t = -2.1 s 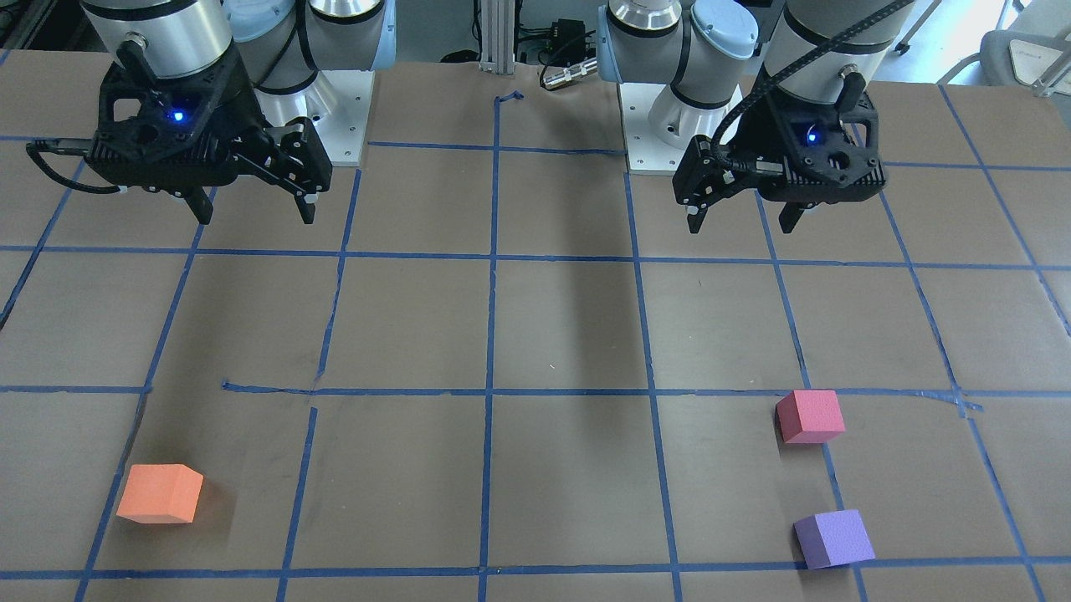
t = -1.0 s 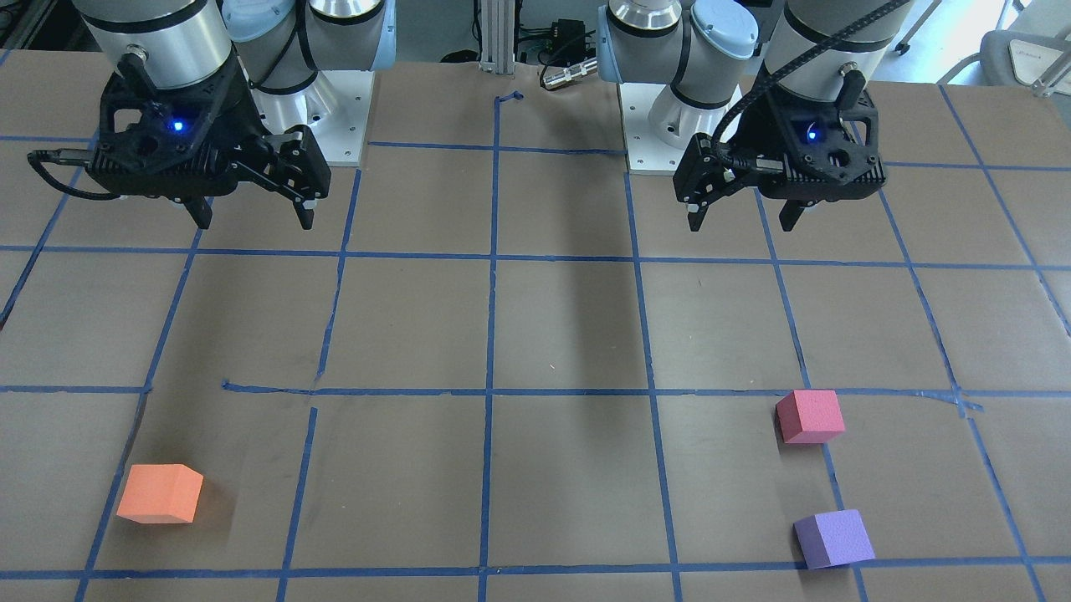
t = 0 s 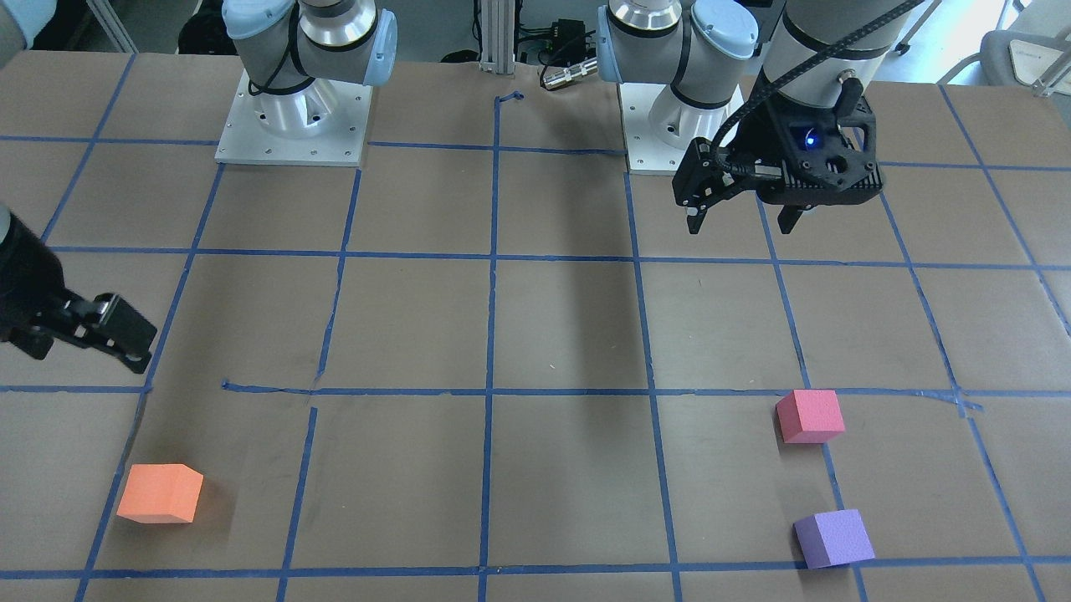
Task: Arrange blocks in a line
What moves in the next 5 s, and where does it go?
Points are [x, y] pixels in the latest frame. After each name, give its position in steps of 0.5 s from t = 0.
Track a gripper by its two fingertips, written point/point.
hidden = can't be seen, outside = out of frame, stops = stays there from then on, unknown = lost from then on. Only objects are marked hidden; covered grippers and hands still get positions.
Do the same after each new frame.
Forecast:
orange block: [161, 493] [161, 493] [161, 493] [161, 493] [175, 505] [191, 517] [336, 512] [487, 498] [558, 484] [564, 480] [571, 477]
robot's right gripper: [143, 364]/[50, 351] [161, 466]/[81, 460] [188, 484]/[112, 485] [185, 495]/[114, 495] [180, 503]/[131, 503] [196, 515]/[150, 517] [354, 525]/[306, 529] [534, 503]/[490, 512] [586, 482]/[545, 488] [598, 473]/[558, 478] [599, 472]/[556, 478]

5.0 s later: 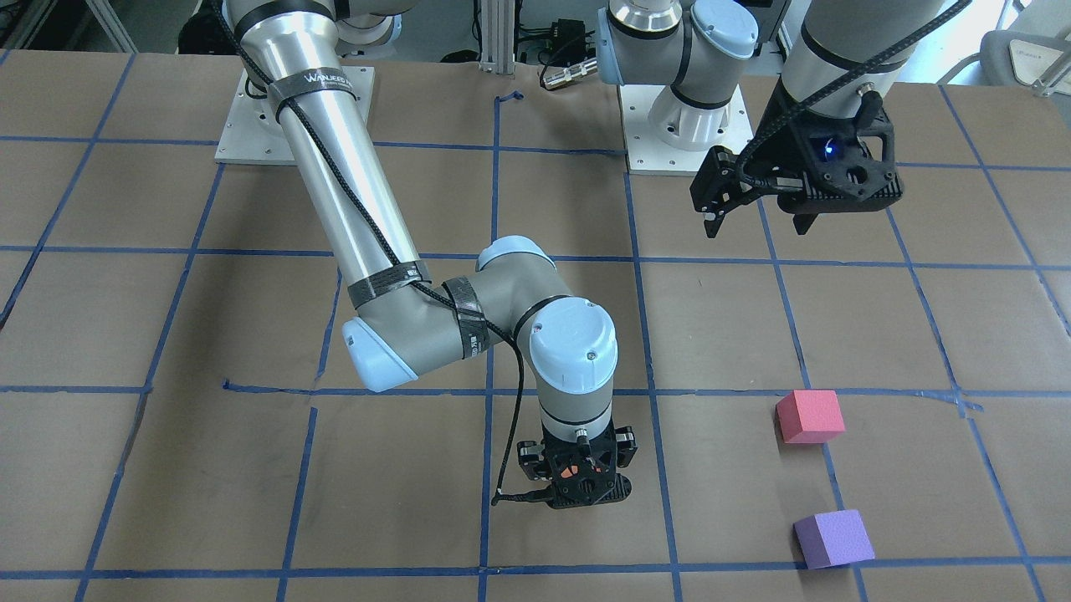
robot's left gripper: [793, 230]/[711, 233] [792, 231]/[711, 234] [791, 233]/[710, 236] [789, 248]/[708, 251] [767, 323]/[688, 325] [682, 414]/[608, 415] [603, 462]/[534, 464] [593, 474]/[525, 473] [598, 477]/[531, 477] [606, 475]/[540, 478] [596, 479]/[542, 482]
robot's right gripper: [599, 472]/[557, 478] [600, 473]/[552, 479] [569, 488]/[500, 494] [470, 464]/[389, 466] [329, 347]/[236, 342] [281, 253]/[185, 243] [285, 248]/[193, 237] stops

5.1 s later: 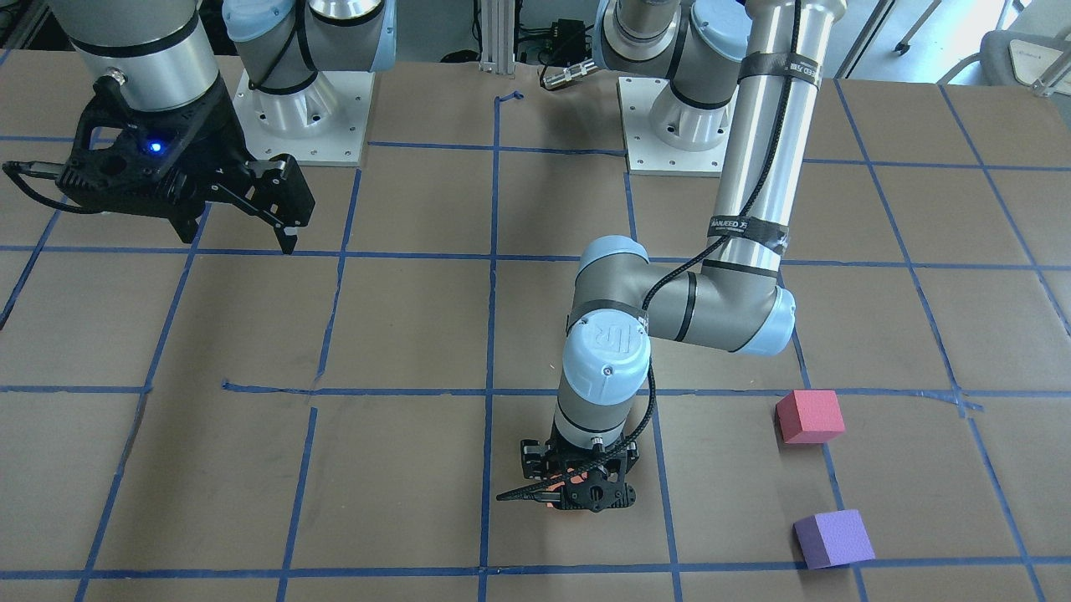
orange block: [571, 477] [648, 477] [725, 478] [803, 478] [814, 477] [824, 476] [831, 474] [829, 472] stops
robot's left gripper: [594, 480]/[545, 482] [617, 486]/[577, 486] [732, 486]/[691, 491] [814, 478]/[775, 483] [829, 477]/[791, 480] [842, 479]/[803, 480] [845, 479]/[807, 480] [841, 476]/[804, 477] [843, 477]/[799, 478] [855, 470]/[792, 472] [845, 423]/[774, 420]

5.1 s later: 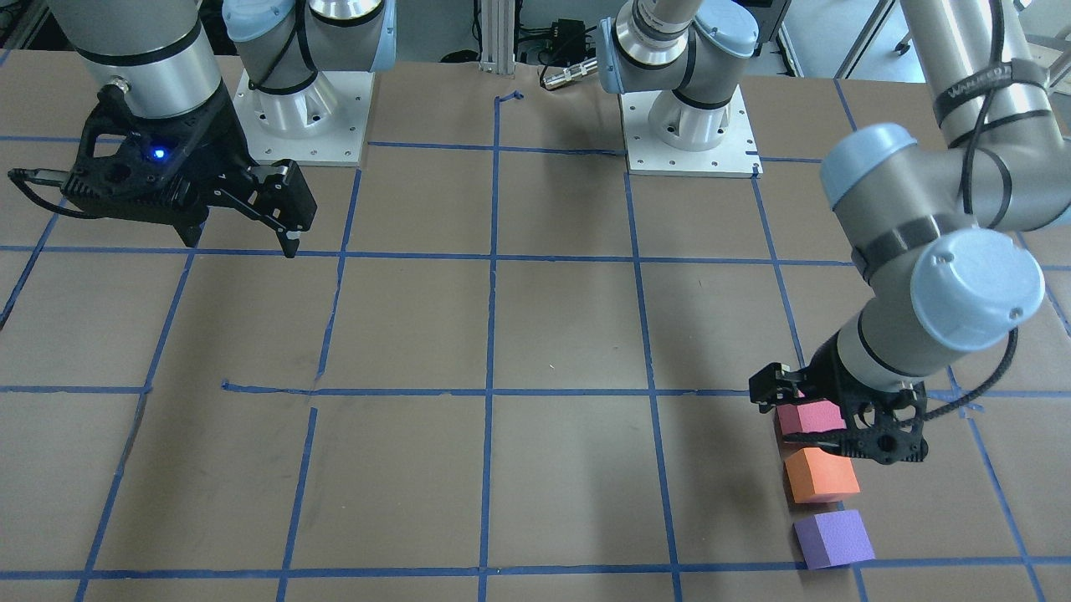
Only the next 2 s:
robot's left gripper: [838, 411]/[764, 407] [779, 301]/[695, 295] [739, 239]/[652, 232] [765, 225]/[676, 221] [771, 210]/[685, 207]

